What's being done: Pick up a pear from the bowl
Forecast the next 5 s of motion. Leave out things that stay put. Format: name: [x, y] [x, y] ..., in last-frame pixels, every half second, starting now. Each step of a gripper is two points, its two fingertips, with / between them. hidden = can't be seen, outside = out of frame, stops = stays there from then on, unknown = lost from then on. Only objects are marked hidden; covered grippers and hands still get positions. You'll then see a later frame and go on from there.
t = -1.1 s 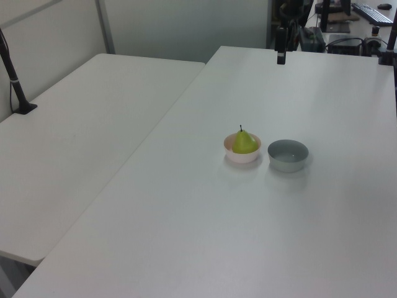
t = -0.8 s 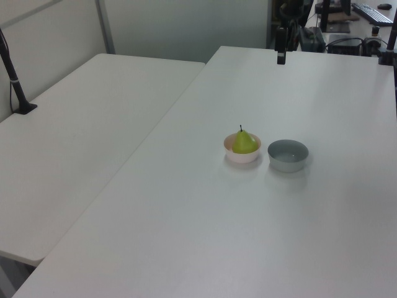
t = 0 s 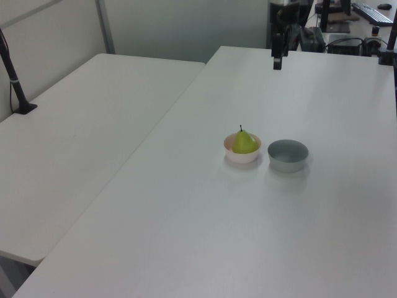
green pear: [244, 143] [244, 143] [244, 143] [244, 143] [244, 143] [243, 143] [245, 126] [253, 101] [256, 94] [254, 103] [254, 111]
gripper: [284, 57]/[277, 70] [266, 83]/[261, 97] [255, 111]/[251, 125] [248, 128]/[245, 143] [249, 135]/[247, 149] [247, 138]/[245, 151] [250, 118]/[247, 130] [258, 96]/[253, 107] [265, 87]/[259, 97] [261, 103]/[255, 113] [260, 101]/[253, 115]

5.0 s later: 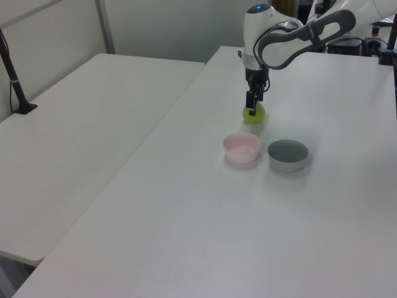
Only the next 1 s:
gripper: [260, 102]/[253, 115] [264, 80]/[255, 93] [287, 52]/[277, 66]

